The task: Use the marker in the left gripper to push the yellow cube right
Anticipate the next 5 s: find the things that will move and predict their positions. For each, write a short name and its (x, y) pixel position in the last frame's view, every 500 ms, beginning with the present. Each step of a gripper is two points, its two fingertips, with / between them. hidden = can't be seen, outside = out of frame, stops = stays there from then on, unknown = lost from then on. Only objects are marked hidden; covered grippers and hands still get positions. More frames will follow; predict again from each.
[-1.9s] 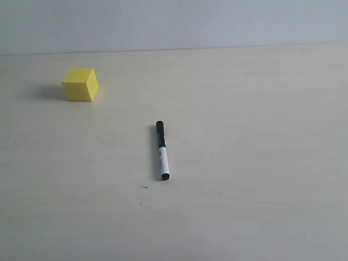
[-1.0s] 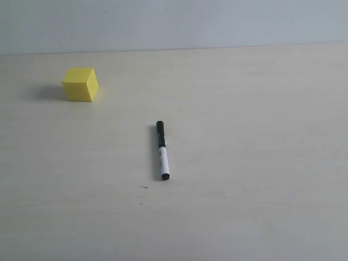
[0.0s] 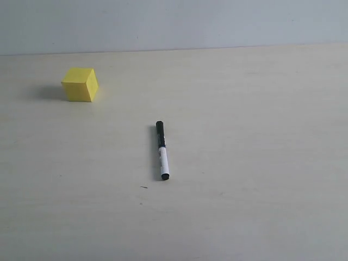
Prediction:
black and white marker: (163, 150) (163, 150) (163, 150) (163, 150) (163, 150) (163, 150) (163, 150) (163, 150) (164, 150) (144, 143) (91, 124)
robot's left gripper: outside outside outside (123, 100)/(123, 100) (174, 114)/(175, 114) (140, 132)/(168, 134) (146, 150)/(175, 152) (149, 158)/(178, 159) (152, 160)/(180, 160) (158, 159)/(167, 163) (66, 69)/(67, 77)

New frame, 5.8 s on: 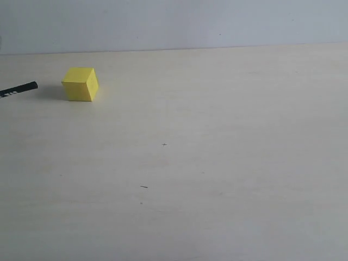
yellow cube: (80, 84) (80, 84) (80, 84) (80, 84) (80, 84) (94, 84) (111, 83) (116, 83) (136, 83) (139, 83) (151, 83)
black and white marker: (7, 93) (15, 90) (4, 69) (30, 74) (23, 85) (29, 86) (41, 85) (47, 85) (85, 83) (51, 84) (59, 83)
robot's left gripper: outside (2, 97)/(1, 102) outside (27, 74)/(25, 81) (11, 85)/(8, 91) (37, 83)/(35, 89) (32, 85)/(30, 91) (35, 85)/(34, 91) (85, 81)/(83, 88) (38, 86)/(37, 92) (89, 83)/(88, 90)

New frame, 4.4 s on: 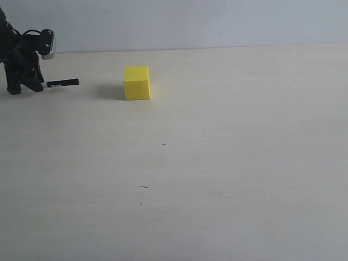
yellow cube: (136, 83) (148, 83) (160, 83) (165, 83) (165, 83) (165, 83) (165, 83) (167, 83) (181, 83) (199, 83) (205, 82)
black and white marker: (49, 84) (58, 83) (66, 82) (76, 83) (99, 87) (98, 87) (102, 86) (119, 86) (121, 84) (111, 84) (125, 82)
robot's left gripper: (41, 84)/(39, 90) (73, 86)/(72, 92) (100, 81)/(99, 87) (75, 84)/(74, 90) (89, 87)/(88, 93) (88, 87)/(87, 93) (93, 87)/(92, 93) (102, 86)/(101, 92) (139, 80)/(138, 87) (125, 84)/(126, 90) (156, 70)/(157, 78)

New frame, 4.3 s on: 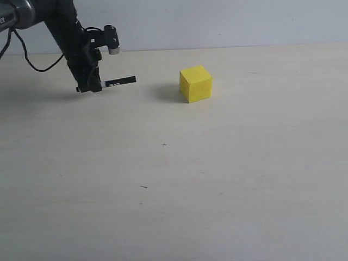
yellow cube: (196, 84) (203, 83) (210, 82) (216, 81) (216, 81) (219, 81) (232, 83) (233, 83) (234, 83) (234, 83) (237, 82)
black and white marker: (106, 84) (119, 83) (133, 82) (146, 80) (156, 77) (166, 72) (186, 80) (169, 81) (166, 82) (184, 82) (197, 81)
robot's left gripper: (98, 86)/(99, 91) (159, 76)/(160, 83) (129, 80)/(128, 87) (135, 81)/(136, 88) (143, 73)/(144, 80) (147, 72)/(147, 79) (177, 76)/(176, 84) (157, 78)/(157, 85) (149, 82)/(151, 89) (173, 81)/(176, 89) (186, 81)/(189, 89)

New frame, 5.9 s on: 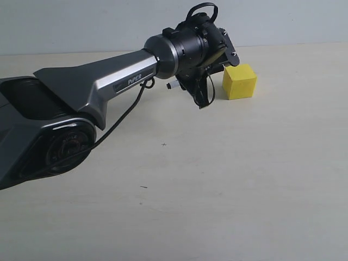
black and white marker: (196, 77) (196, 79) (197, 81) (197, 83) (196, 83) (195, 83) (192, 87) (195, 89) (196, 87) (196, 84) (194, 82)
robot's left gripper: (184, 77)/(187, 85) (176, 76)/(179, 84) (183, 80)/(186, 88) (188, 82)/(192, 89) (186, 81)/(190, 89) (185, 82)/(189, 89) (178, 86)/(182, 94) (183, 90)/(187, 97) (197, 90)/(201, 97) (186, 87)/(191, 94) (185, 86)/(190, 93)

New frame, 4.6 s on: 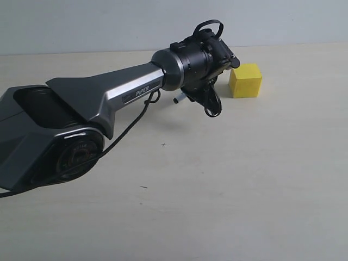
black and white marker: (197, 85) (193, 82) (190, 80) (183, 70) (176, 89) (170, 131) (167, 142) (166, 140) (164, 144) stops
robot's left gripper: (187, 88)/(192, 95) (182, 82)/(187, 89) (183, 85)/(188, 92) (182, 66)/(189, 71) (161, 102)/(170, 105) (160, 158)/(170, 157) (166, 156)/(175, 155) (165, 150)/(175, 149) (161, 154)/(171, 153) stops

